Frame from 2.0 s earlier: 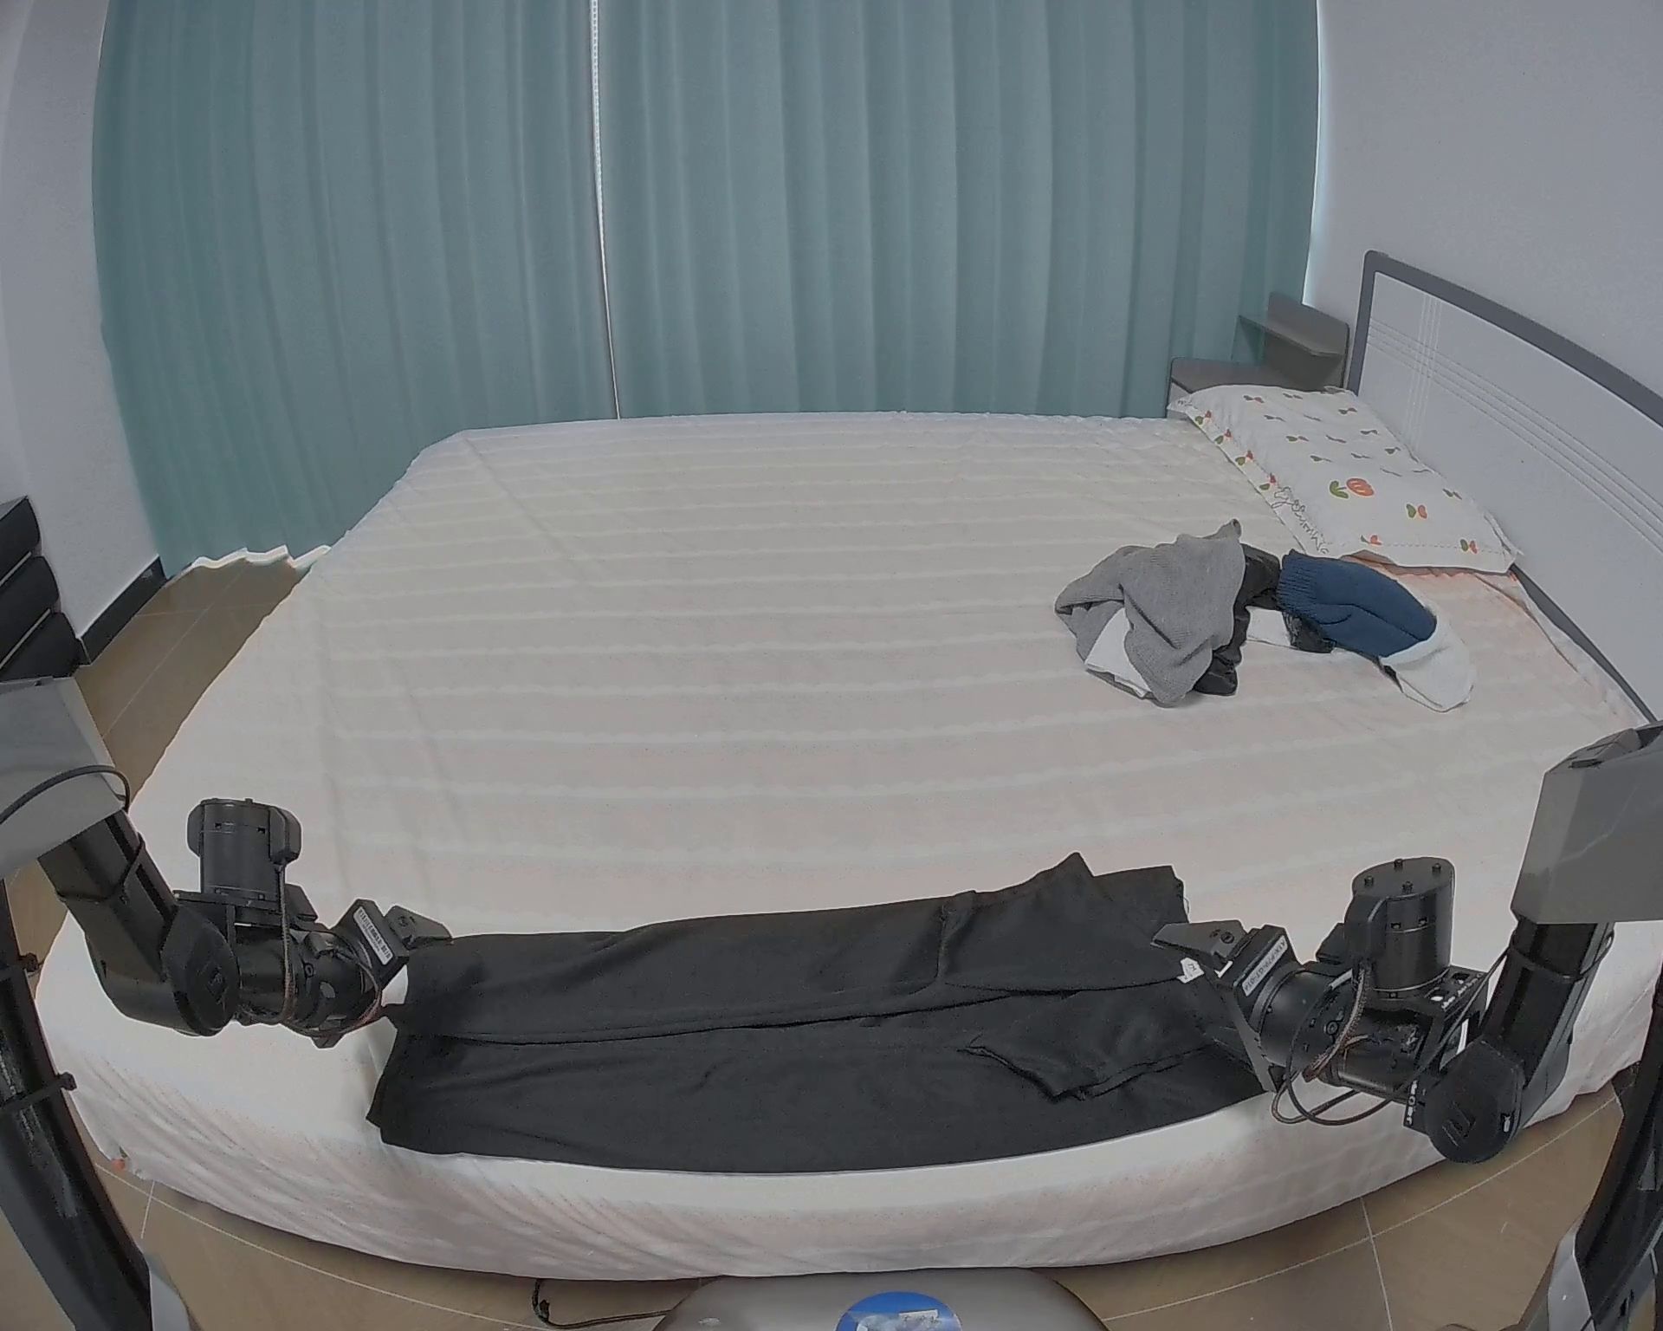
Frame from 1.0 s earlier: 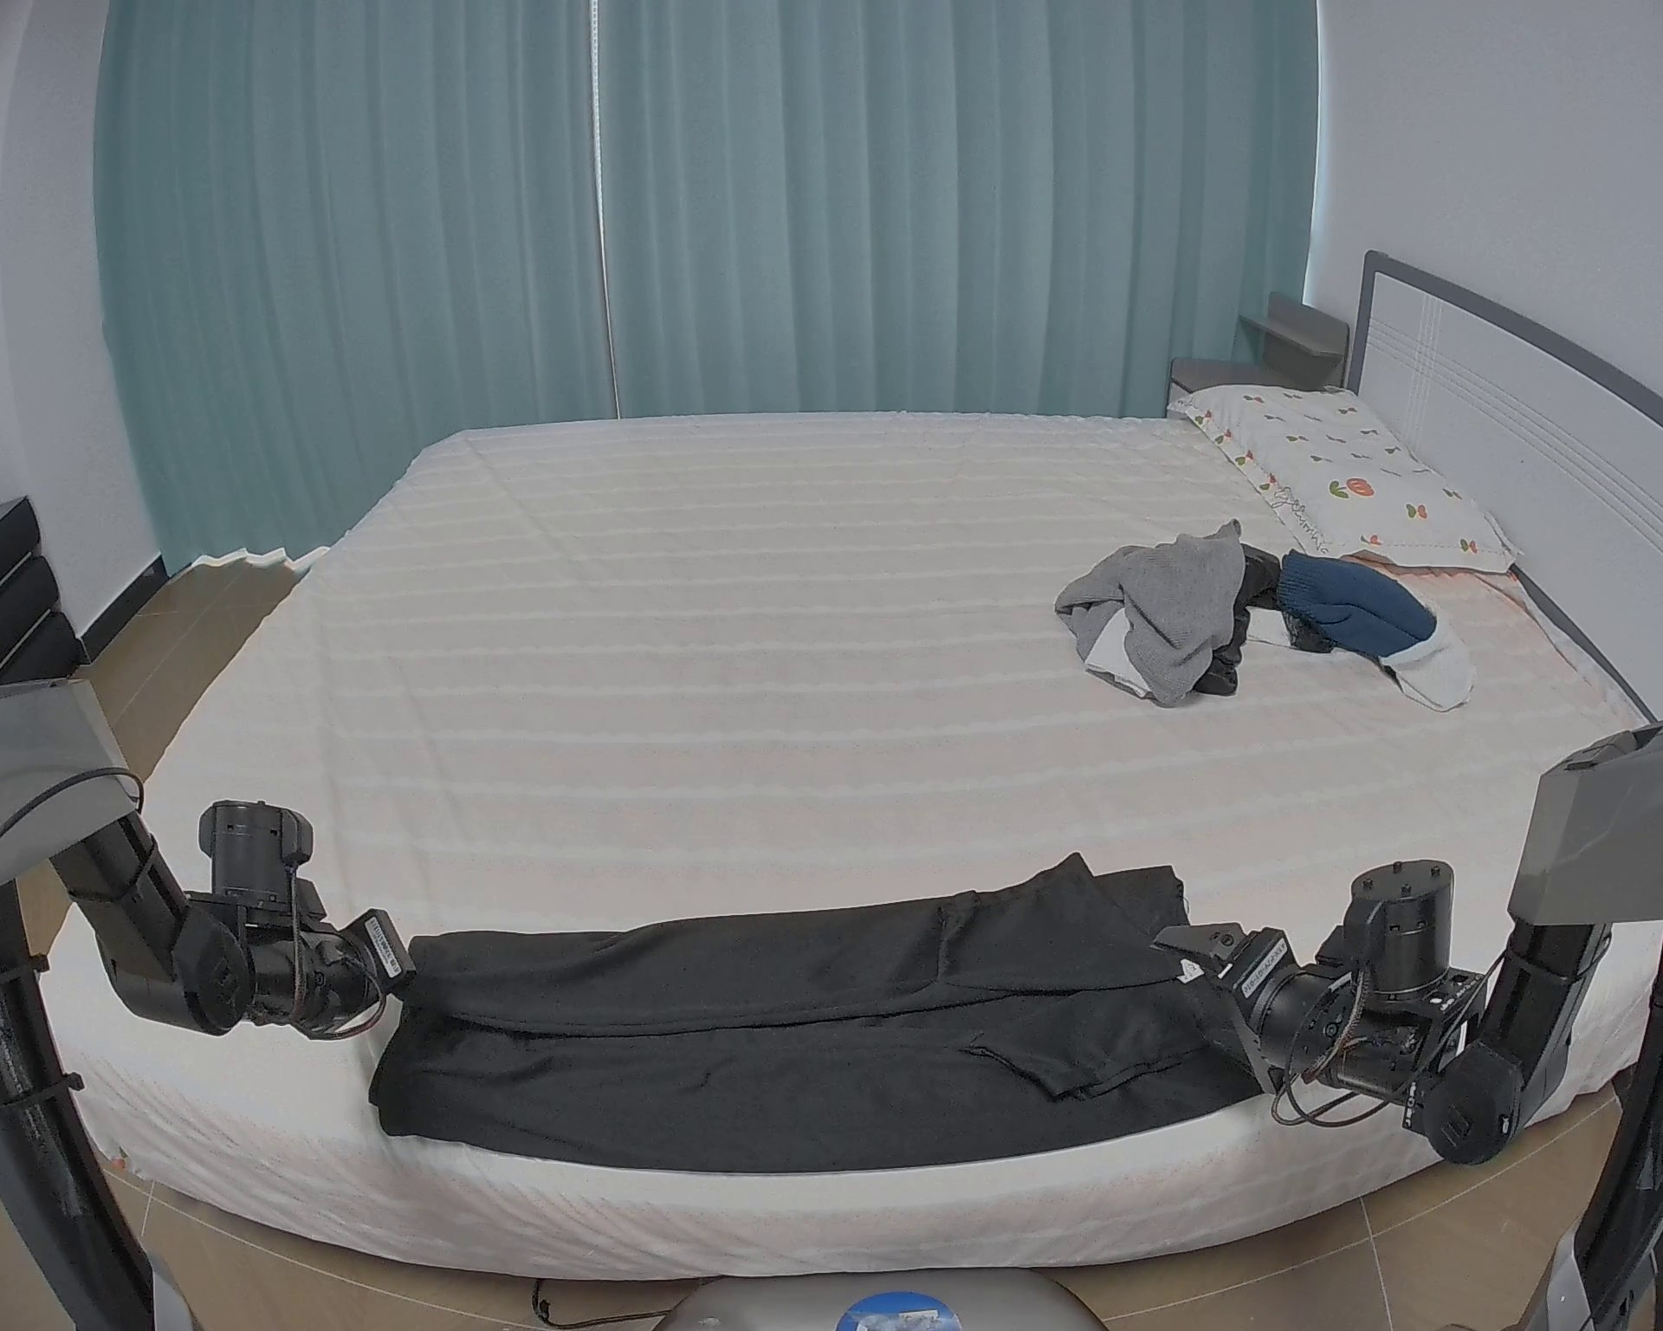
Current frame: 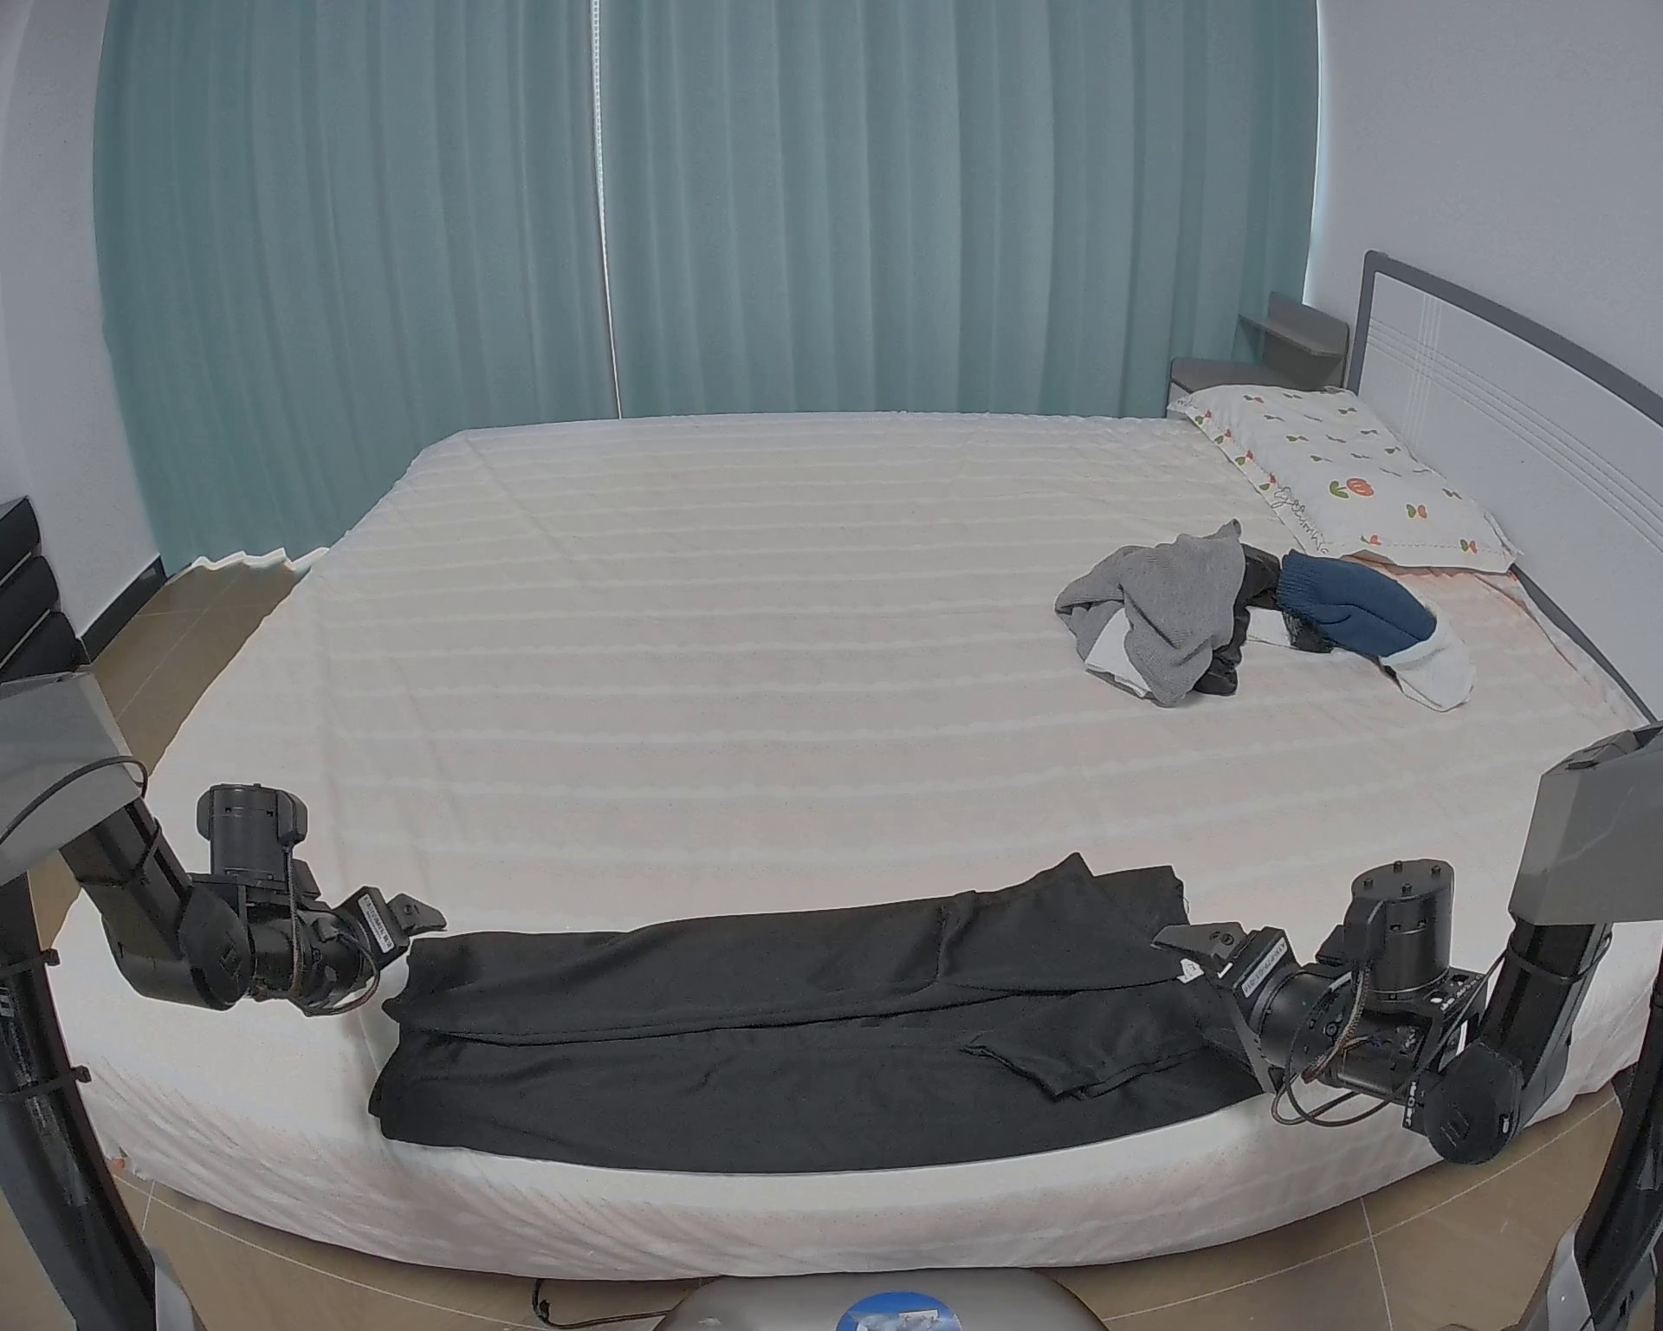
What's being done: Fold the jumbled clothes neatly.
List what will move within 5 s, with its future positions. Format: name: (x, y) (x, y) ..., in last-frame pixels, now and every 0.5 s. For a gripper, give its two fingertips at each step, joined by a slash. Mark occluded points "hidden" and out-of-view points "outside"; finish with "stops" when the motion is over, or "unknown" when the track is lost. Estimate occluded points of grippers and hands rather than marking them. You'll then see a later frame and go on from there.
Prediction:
black shirt: (837, 1029) (837, 1029) (837, 1029) (837, 1029) (837, 1029) (837, 1029) (837, 1029) (839, 1015) (842, 990) (826, 988) (772, 985)
robot's left gripper: (365, 977)/(442, 920) (415, 973)/(463, 940) (418, 948)/(422, 945) (380, 964)/(453, 907) (387, 981)/(471, 943) (407, 1019)/(497, 994) (454, 1025)/(462, 1022) (453, 1000)/(462, 997) (462, 956)/(470, 951) (487, 956)/(496, 951) (541, 897)/(551, 892)
robot's right gripper: (1166, 927)/(1212, 1020) (1173, 925)/(1217, 1018) (1172, 926)/(1217, 1019) (1173, 925)/(1218, 1019) (1172, 926)/(1217, 1019) (1171, 927)/(1217, 1018) (1170, 935)/(1217, 1025) (1189, 920)/(1232, 1011) (1215, 879)/(1250, 974) (1267, 844)/(1283, 945) (1269, 863)/(1279, 963)

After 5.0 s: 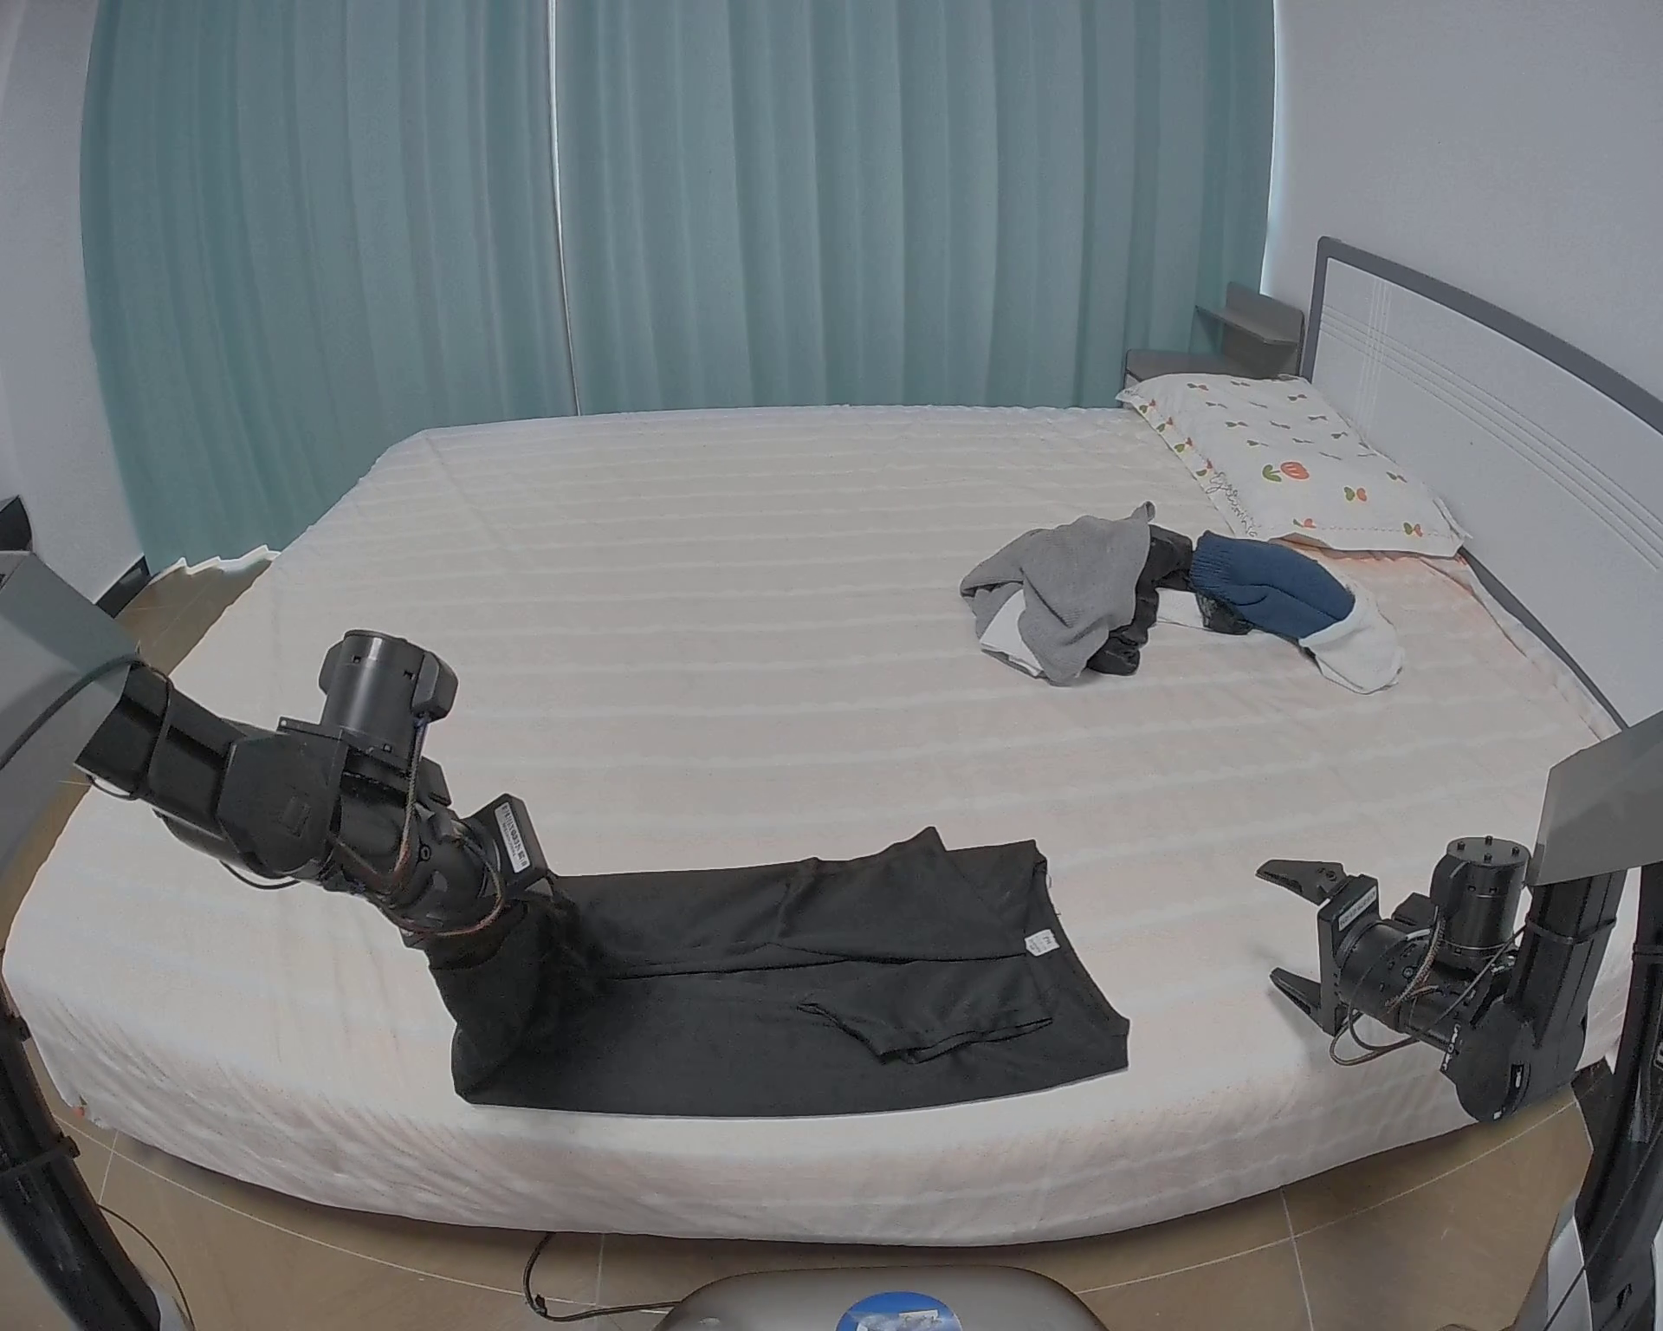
black shirt: (772, 985) (722, 992) (672, 998) (653, 999) (655, 996) (670, 996) (783, 1000) (835, 1011) stops
robot's left gripper: (541, 897)/(551, 892) (644, 849)/(655, 843) (747, 871)/(758, 865) (721, 930)/(841, 859) (619, 928)/(720, 836) (524, 981)/(584, 874) (508, 1001)/(563, 897) stops
robot's right gripper: (1269, 863)/(1279, 963) (1262, 874)/(1274, 973) (1259, 875)/(1272, 974) (1258, 877)/(1271, 976) (1211, 897)/(1237, 990) (1069, 897)/(1133, 974) (975, 873)/(1055, 940) (907, 882)/(996, 944) (825, 939)/(925, 991) (966, 957)/(1061, 1013) (1023, 910)/(1110, 976)

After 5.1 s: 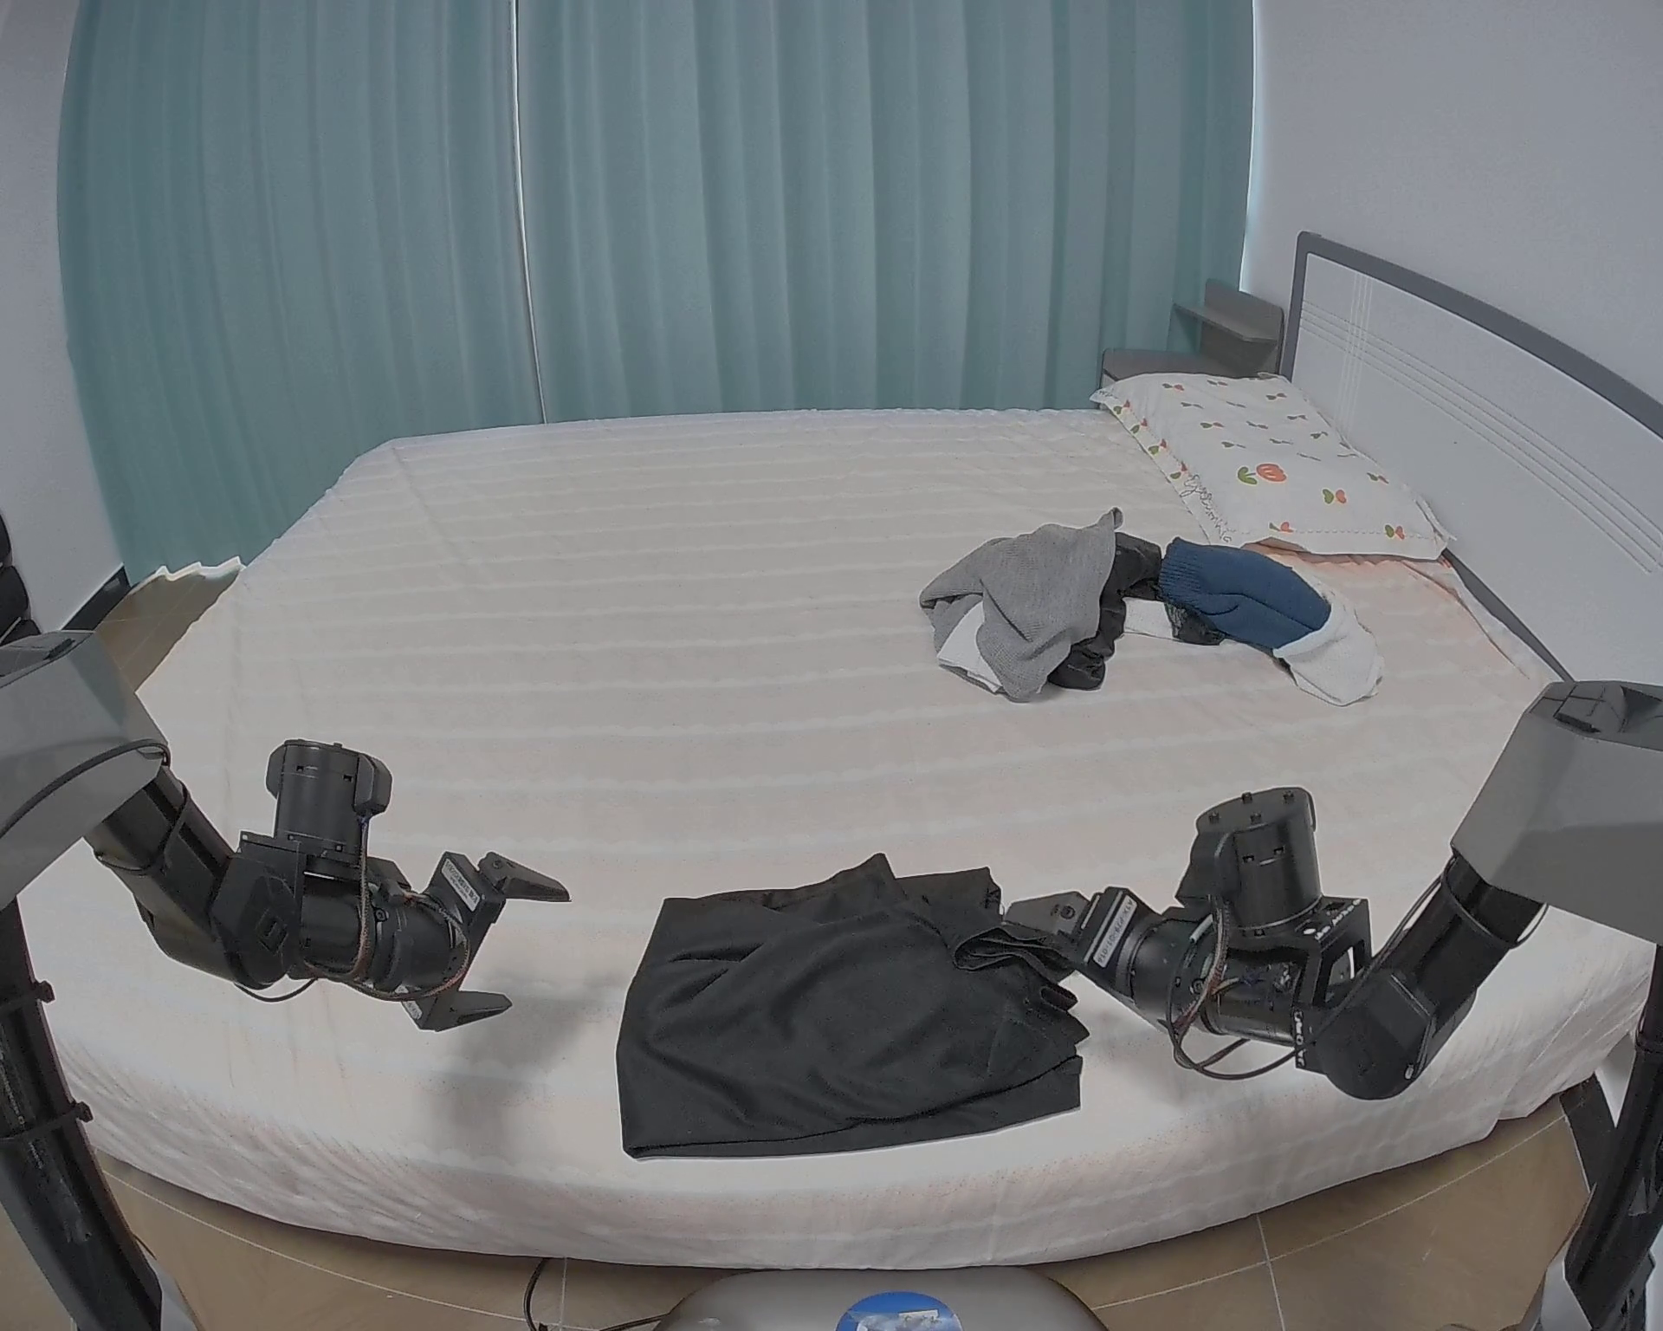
black shirt: (842, 1014) (844, 1046) (845, 1062) (847, 1061) (847, 1061) (785, 1063) (769, 1074) stops
robot's left gripper: (509, 1001)/(565, 898) (508, 1005)/(567, 904) (509, 1006)/(567, 906) (508, 1006)/(567, 906) (517, 1002)/(575, 901) (544, 986)/(614, 893) (545, 964)/(632, 899) (595, 966)/(611, 955) (572, 953)/(577, 949) stops
robot's right gripper: (1007, 889)/(1093, 956) (898, 924)/(991, 984) (883, 946)/(981, 996) (988, 831)/(1068, 894) (1011, 810)/(1079, 885) (1005, 821)/(1072, 894) (962, 832)/(1034, 900) (963, 845)/(1034, 911) (947, 863)/(1020, 921) (915, 889)/(991, 935) (959, 916)/(963, 918)

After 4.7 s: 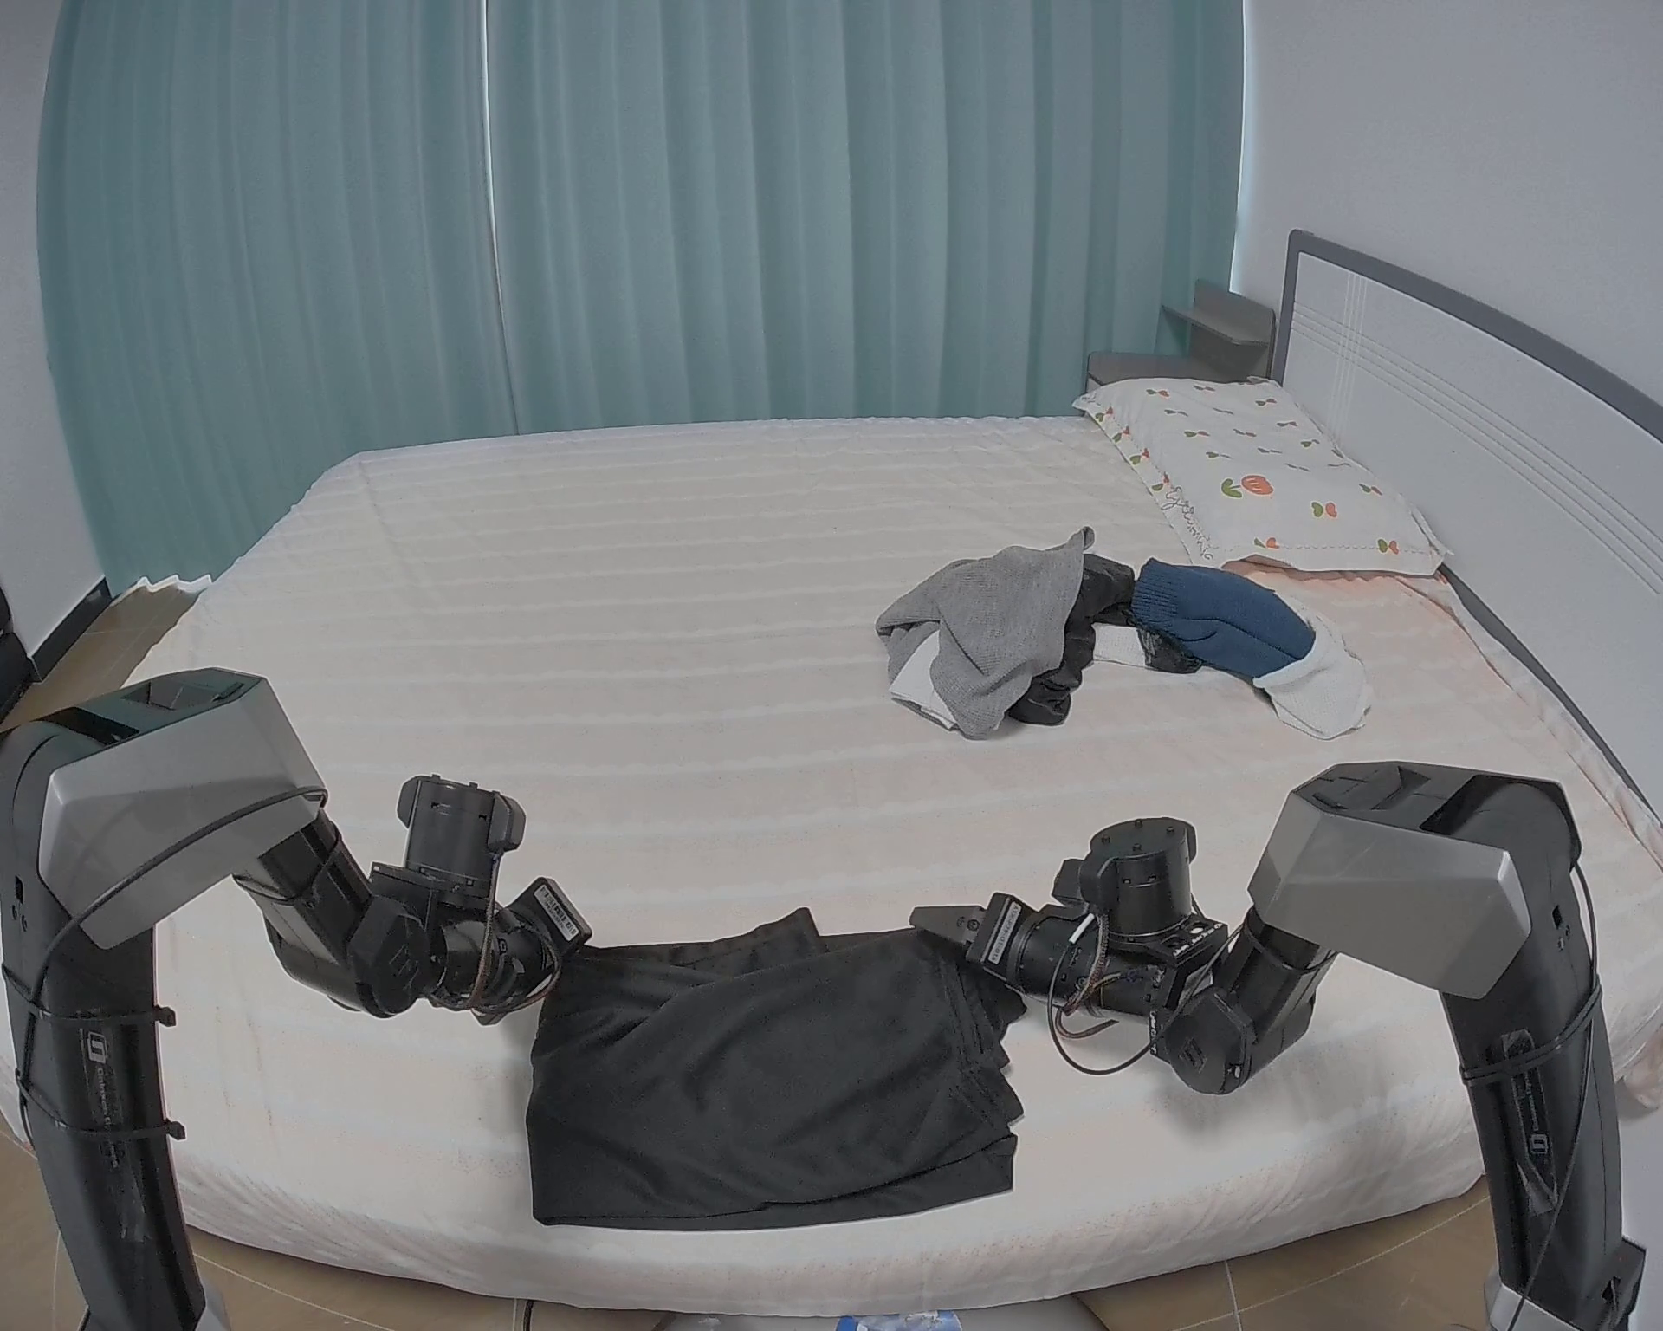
robot's left gripper: (564, 955)/(568, 951) (562, 958)/(566, 953) (543, 975)/(584, 939) (525, 990)/(600, 911) stops
robot's right gripper: (931, 909)/(968, 930) (972, 907)/(976, 909) (962, 894)/(997, 916) (926, 896)/(1002, 944) (856, 997)/(941, 1035) (895, 1079)/(993, 1103) (953, 1079)/(1052, 1091) (996, 1113)/(1055, 1115) (1050, 1139)/(1056, 1139) (997, 1118)/(1093, 1110) (988, 1093)/(1030, 1095)

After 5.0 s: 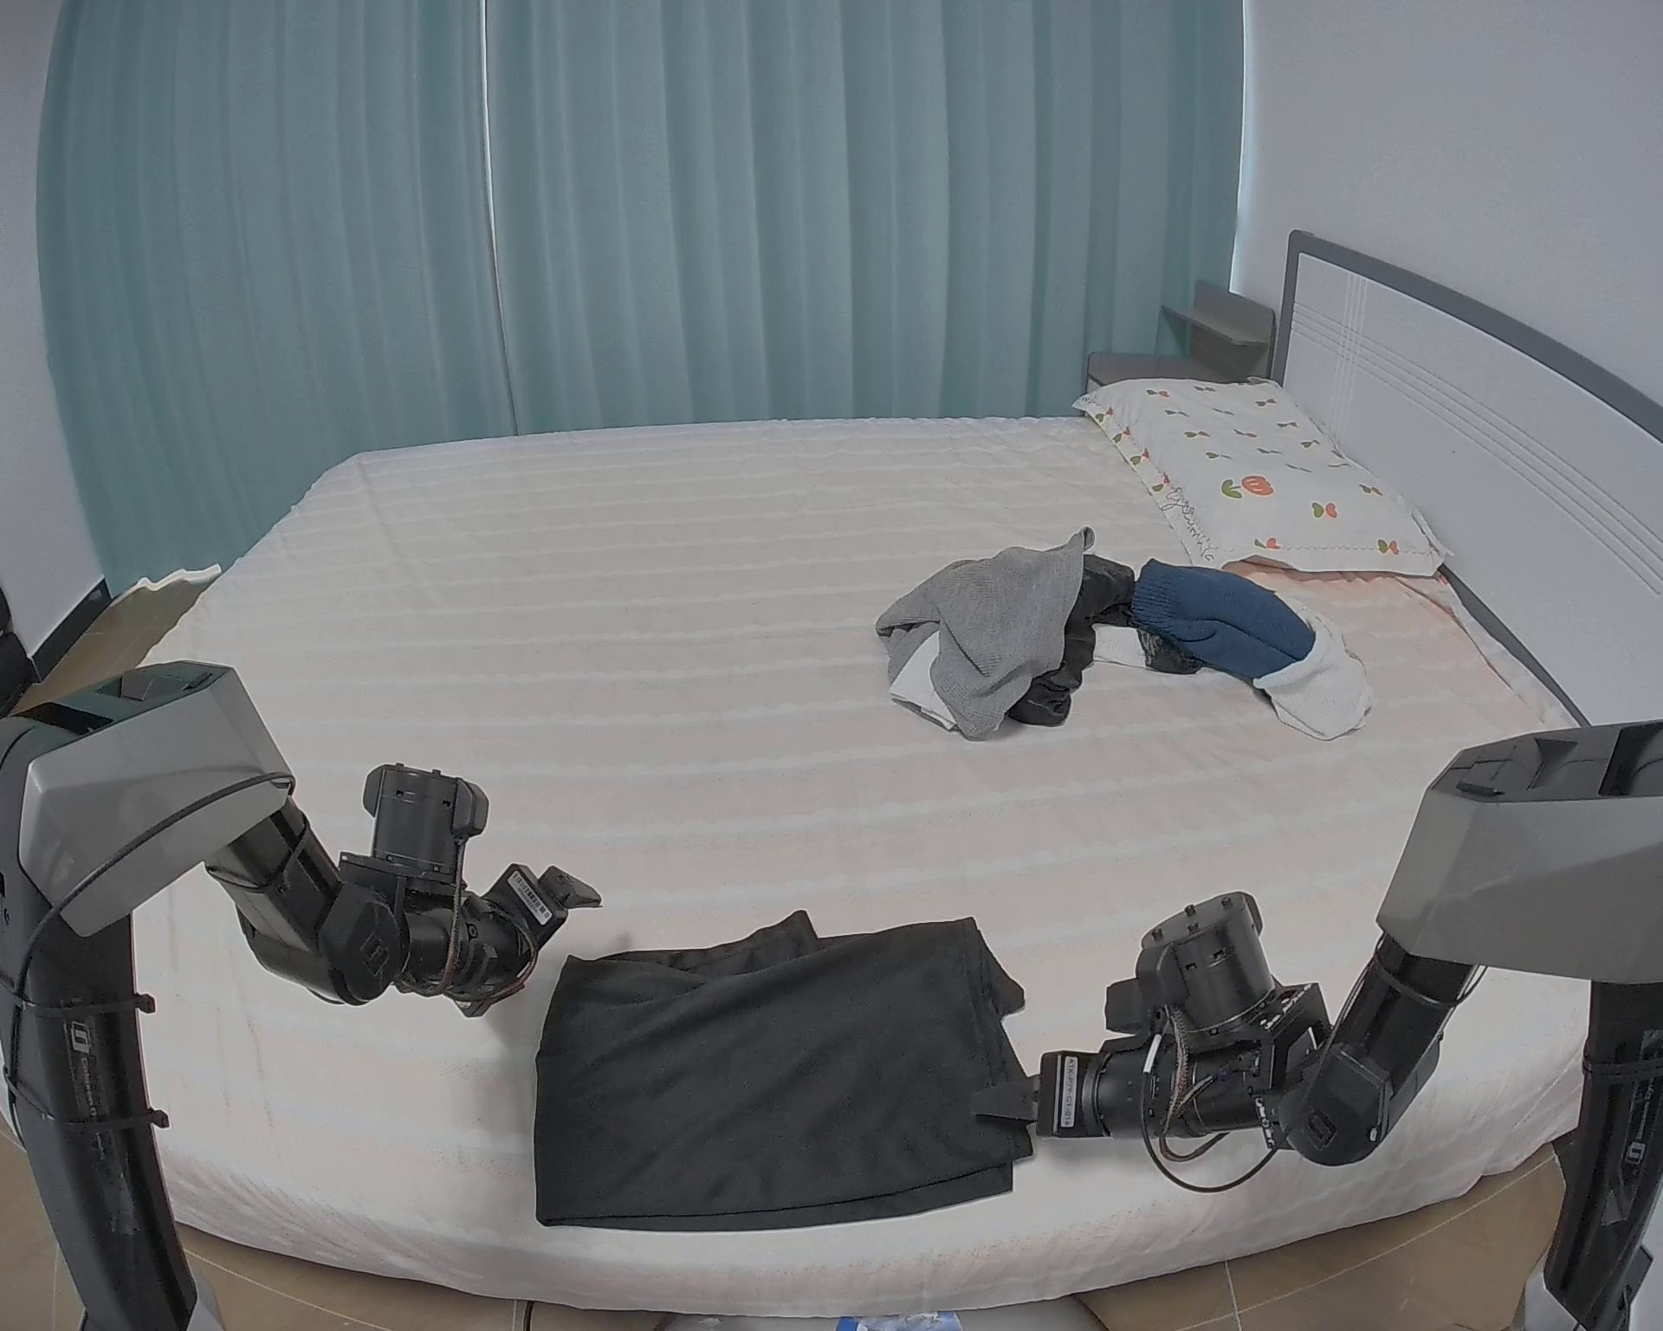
robot's left gripper: (522, 982)/(595, 902) (525, 984)/(600, 905) (549, 983)/(600, 938) (564, 969)/(569, 965) (562, 968)/(566, 964) (559, 968)/(564, 964) (558, 967)/(562, 963) (556, 967)/(560, 962) (557, 966)/(561, 962) (554, 968)/(563, 960) (522, 996)/(599, 919)
robot's right gripper: (988, 1093)/(1030, 1095) (1024, 1124)/(1029, 1124) (978, 1122)/(1083, 1112) (968, 924)/(1058, 962) (951, 897)/(1015, 940) (998, 894)/(1002, 897) (952, 871)/(1014, 919) (967, 916)/(972, 919) (984, 896)/(988, 899) (993, 898)/(998, 901) (1011, 866)/(1077, 924)

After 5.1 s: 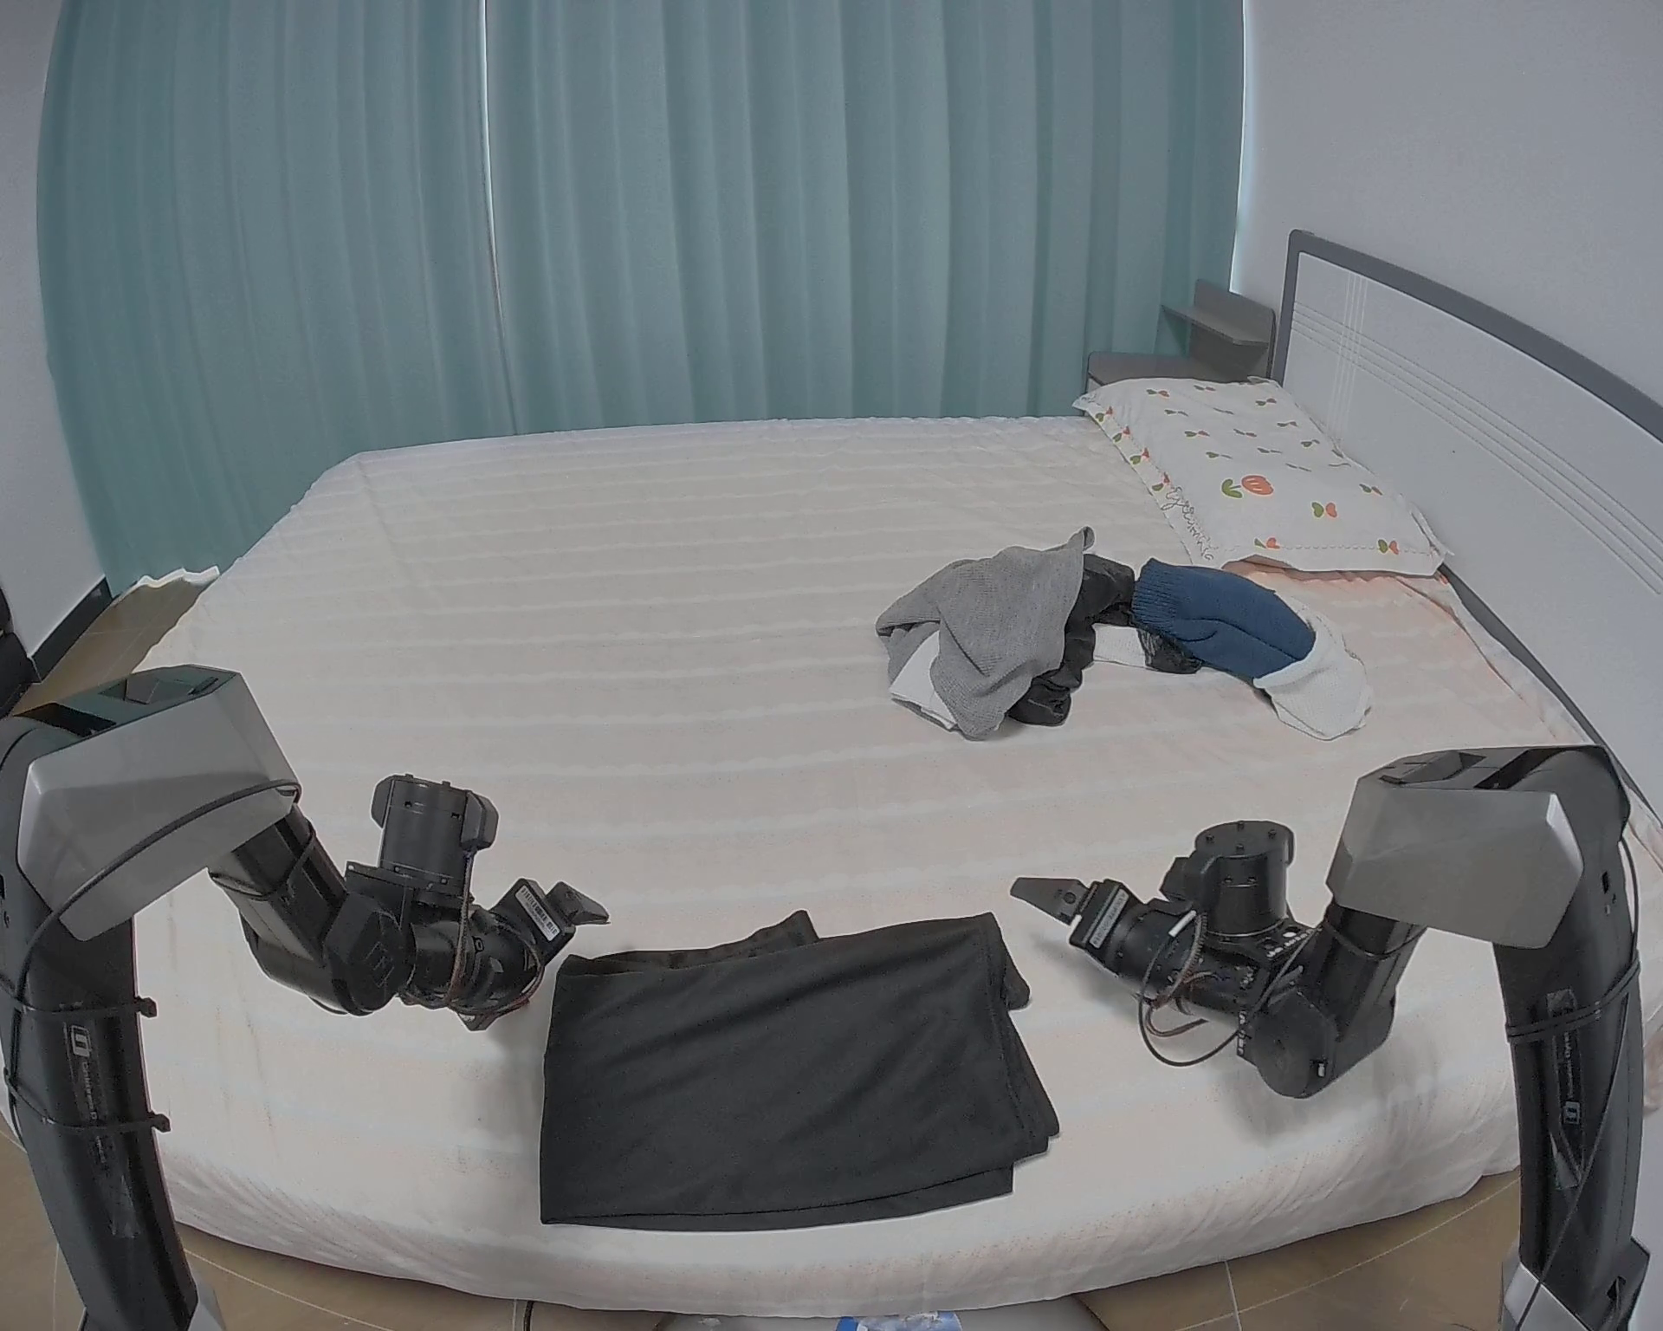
black shirt: (787, 1076) (787, 1053) (789, 1040) (787, 1034) (783, 1032) (779, 1030) (785, 1032) (780, 1041) (772, 1046) (772, 1053) (790, 1063)
robot's left gripper: (523, 995)/(599, 916) (527, 1029)/(606, 953) (570, 1033)/(662, 984) (601, 1040)/(630, 1025) (597, 1032)/(604, 1028) (587, 1015)/(593, 1011) (572, 1005)/(578, 1000) (562, 1003)/(568, 998) (557, 1003)/(563, 999) (553, 1021)/(560, 1016) (561, 1037)/(577, 1026)
robot's right gripper: (1035, 879)/(1101, 938) (1185, 892)/(1226, 980) (1199, 905)/(1230, 997) (1196, 911)/(1228, 1003) stops

